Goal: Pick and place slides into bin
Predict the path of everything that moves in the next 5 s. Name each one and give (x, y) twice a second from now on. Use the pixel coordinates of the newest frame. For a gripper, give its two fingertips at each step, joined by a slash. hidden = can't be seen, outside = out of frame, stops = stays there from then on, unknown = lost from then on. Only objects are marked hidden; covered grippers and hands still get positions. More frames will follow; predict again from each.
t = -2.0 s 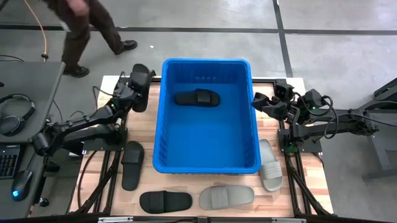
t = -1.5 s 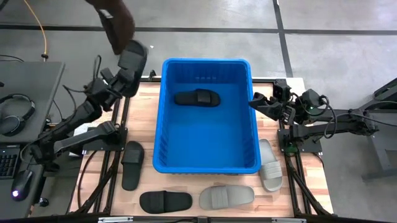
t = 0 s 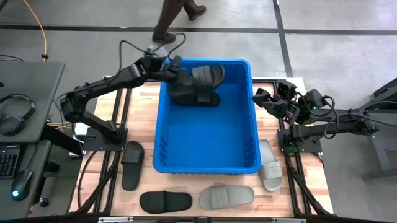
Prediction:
black slide sandal: (197, 78) (198, 87) (200, 95) (198, 97) (196, 94) stops
robot's left gripper: (200, 81)/(200, 81) (207, 93)/(207, 93) (206, 97)/(206, 97) (206, 98)/(206, 98) (203, 95)/(203, 95) (202, 95)/(204, 95) (196, 96)/(203, 96) (191, 91)/(200, 92) (195, 95)/(203, 97) (206, 96)/(212, 101) (188, 110)/(194, 120)
robot's right gripper: (261, 103)/(252, 98) (261, 103)/(252, 98) (260, 103)/(252, 98) (261, 105)/(252, 99) (259, 107)/(251, 101) (257, 106)/(249, 100) (256, 106)/(249, 100) (257, 108)/(249, 102) (256, 113)/(248, 107) (257, 114)/(249, 108) (259, 116)/(250, 110)

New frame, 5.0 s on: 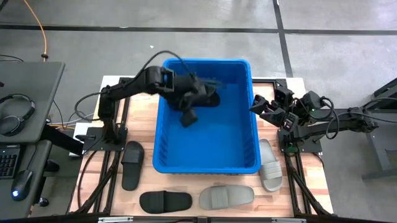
robot's left gripper: (188, 110)/(194, 120) (183, 114)/(188, 127) (174, 109)/(176, 122) (160, 121)/(159, 136) (160, 120)/(160, 135) (165, 109)/(169, 122) (174, 112)/(179, 126) (177, 112)/(183, 125) (180, 116)/(186, 129) stops
robot's right gripper: (259, 116)/(250, 110) (259, 115)/(250, 109) (250, 114)/(245, 110) (262, 127)/(259, 126) (269, 141)/(268, 141) (282, 158)/(281, 156) (286, 161)/(285, 158) (286, 174)/(286, 169) (278, 169)/(278, 164) stops

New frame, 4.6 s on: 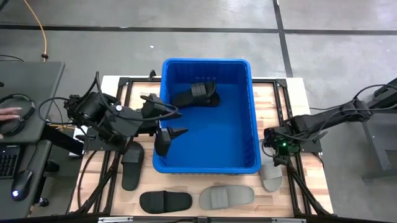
light gray slide sandal: (269, 165) (270, 167) (270, 168) (270, 168) (272, 168) (279, 169) (282, 169) (270, 163) (257, 157) (247, 155) (243, 157)
robot's left gripper: (182, 117)/(188, 130) (183, 116)/(188, 130) (183, 116)/(188, 130) (183, 117)/(188, 130) (183, 117)/(188, 130) (183, 118)/(188, 131) (186, 118)/(191, 131) (196, 118)/(203, 129) (208, 109)/(216, 116) (217, 112)/(223, 119) (226, 122)/(232, 128)
robot's right gripper: (275, 167)/(275, 161) (277, 171)/(277, 166) (279, 168)/(279, 168) (280, 171)/(280, 168) (274, 173)/(275, 168) (281, 176)/(281, 176) (288, 171)/(288, 171) (286, 161)/(286, 161) (265, 164)/(265, 164) (254, 164)/(254, 164) (251, 167)/(251, 167)

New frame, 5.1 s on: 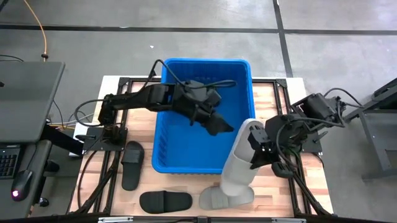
light gray slide sandal: (243, 157) (239, 158) (239, 159) (238, 158) (231, 146) (222, 122) (195, 113) (182, 130) (206, 148) (200, 122) (189, 100)
robot's left gripper: (228, 123)/(234, 128) (236, 136)/(242, 140) (242, 137)/(246, 140) (243, 141)/(244, 141) (230, 128)/(231, 129) (219, 102)/(220, 103) (186, 92)/(187, 93) (162, 112)/(163, 113) (196, 146)/(196, 148) (189, 106)/(189, 107) (181, 84)/(180, 85)
robot's right gripper: (251, 168)/(251, 168) (248, 168)/(248, 168) (247, 169)/(247, 169) (246, 170)/(246, 170) (250, 160)/(250, 157) (259, 127)/(261, 119) (255, 125)/(258, 116) (247, 132)/(251, 125) (245, 131)/(248, 123) (251, 126)/(255, 119) (243, 121)/(247, 115)

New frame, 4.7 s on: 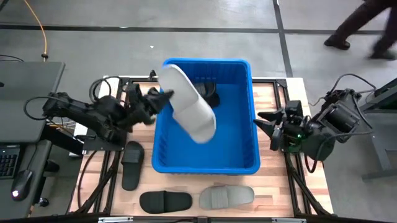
light gray slide sandal: (187, 103) (190, 98) (193, 94) (196, 89) (196, 89) (199, 93) (202, 96) (215, 102) (232, 107) (239, 110) (222, 114)
robot's left gripper: (175, 91)/(175, 91) (180, 79)/(180, 80) (181, 76)/(181, 76) (183, 77)/(183, 77) (183, 78)/(183, 78) (186, 80)/(186, 80) (190, 83)/(190, 83) (196, 93)/(195, 93) (194, 103)/(194, 105) (177, 93)/(176, 96) (167, 89)/(164, 92)
robot's right gripper: (253, 121)/(257, 115) (233, 123)/(236, 119) (235, 113)/(233, 111) (224, 111)/(223, 108) (224, 120)/(221, 117) (223, 116)/(222, 112) (215, 120)/(215, 118) (227, 123)/(227, 123) (251, 120)/(251, 120) (264, 121)/(264, 121) (244, 117)/(244, 117)

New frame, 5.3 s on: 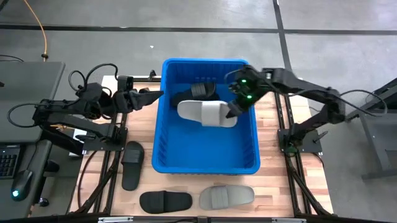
light gray slide sandal: (207, 113) (201, 119) (198, 120) (197, 120) (198, 124) (199, 121) stops
robot's left gripper: (163, 92)/(157, 93) (163, 93)/(157, 96) (163, 96)/(156, 98) (164, 98)/(157, 100) (165, 100)/(158, 103) (165, 100)/(159, 103) (165, 100)/(159, 103) stops
robot's right gripper: (227, 117)/(227, 117) (215, 121)/(215, 121) (212, 119)/(212, 119) (211, 118)/(211, 118) (213, 125)/(213, 125) (215, 120)/(215, 120) (215, 120)/(216, 120) (215, 118)/(219, 118) (217, 118)/(226, 117) (219, 117)/(227, 115) (210, 99)/(217, 96)

